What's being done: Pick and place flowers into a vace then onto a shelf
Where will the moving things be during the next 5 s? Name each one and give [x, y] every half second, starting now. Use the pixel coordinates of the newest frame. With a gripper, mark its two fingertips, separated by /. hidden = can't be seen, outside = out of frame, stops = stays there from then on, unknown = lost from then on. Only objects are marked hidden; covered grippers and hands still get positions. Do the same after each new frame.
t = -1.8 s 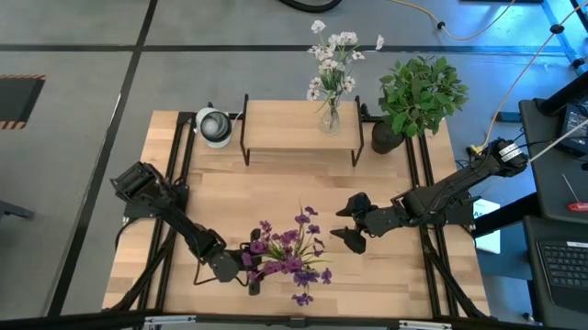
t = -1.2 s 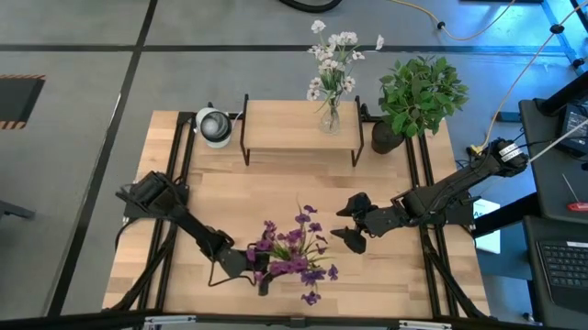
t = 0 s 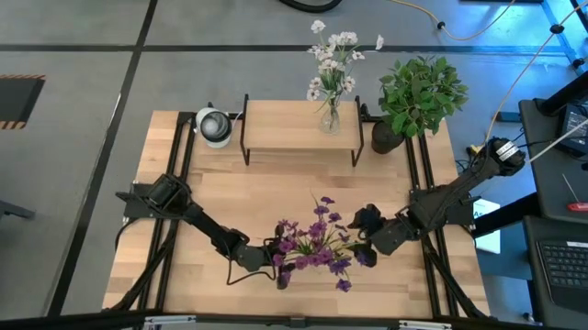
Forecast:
purple flower bouquet: [317, 245] [316, 246] [316, 247] [319, 248] [317, 245] [313, 241] [311, 237] [302, 212] [285, 148] [279, 109] [276, 84]
clear glass vase: [308, 256] [308, 256] [309, 255] [311, 255] [311, 254] [310, 253] [310, 251] [305, 235] [288, 182] [279, 144] [275, 122]
robot's left gripper: [309, 250]/[310, 262] [309, 249]/[310, 262] [309, 247]/[311, 260] [310, 247]/[311, 259] [312, 247]/[313, 259] [319, 241]/[320, 253] [316, 245]/[317, 252] [315, 234]/[317, 241] [298, 167]/[301, 173] [283, 118]/[287, 123] [281, 111]/[285, 115]
robot's right gripper: [343, 247]/[348, 228] [327, 256]/[331, 237] [316, 266]/[320, 246] [317, 269]/[321, 250] [314, 274]/[317, 256] [312, 273]/[315, 254] [313, 273]/[315, 254] [317, 272]/[319, 253] [328, 259]/[328, 239] [322, 239]/[324, 220] [318, 225]/[322, 207]

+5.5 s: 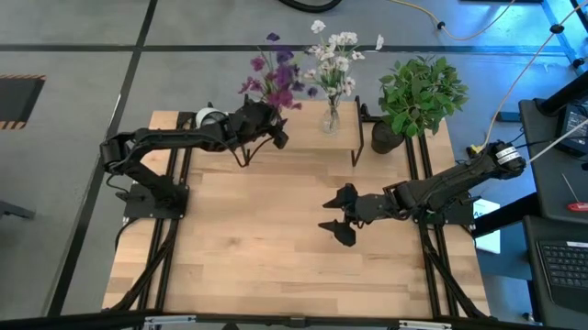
robot's left gripper: [281, 113]/[288, 120] [279, 110]/[287, 119] [273, 116]/[281, 124] [268, 110]/[276, 119] [262, 108]/[270, 116] [252, 115]/[257, 125] [252, 147]/[254, 159] [235, 159]/[235, 171] [215, 144]/[216, 154] [202, 132]/[205, 140] [195, 122]/[200, 129]
robot's right gripper: [319, 225]/[323, 207] [320, 226]/[324, 208] [321, 226]/[325, 208] [321, 226]/[325, 208] [322, 228]/[326, 209] [327, 227]/[332, 209] [342, 219]/[343, 199] [356, 217]/[352, 199] [361, 198]/[360, 181] [370, 183]/[369, 168] [374, 176]/[374, 162]

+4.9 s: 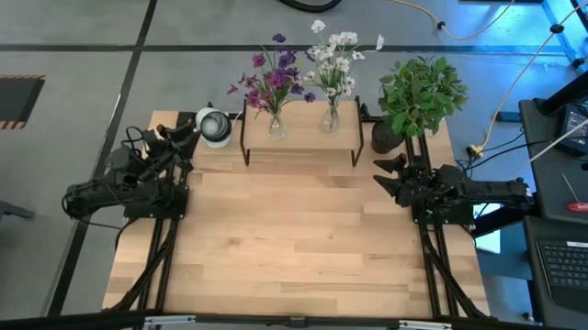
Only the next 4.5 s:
robot's left gripper: [197, 123]/[202, 131] [212, 122]/[218, 129] [216, 127]/[221, 133] [221, 136]/[225, 142] stops

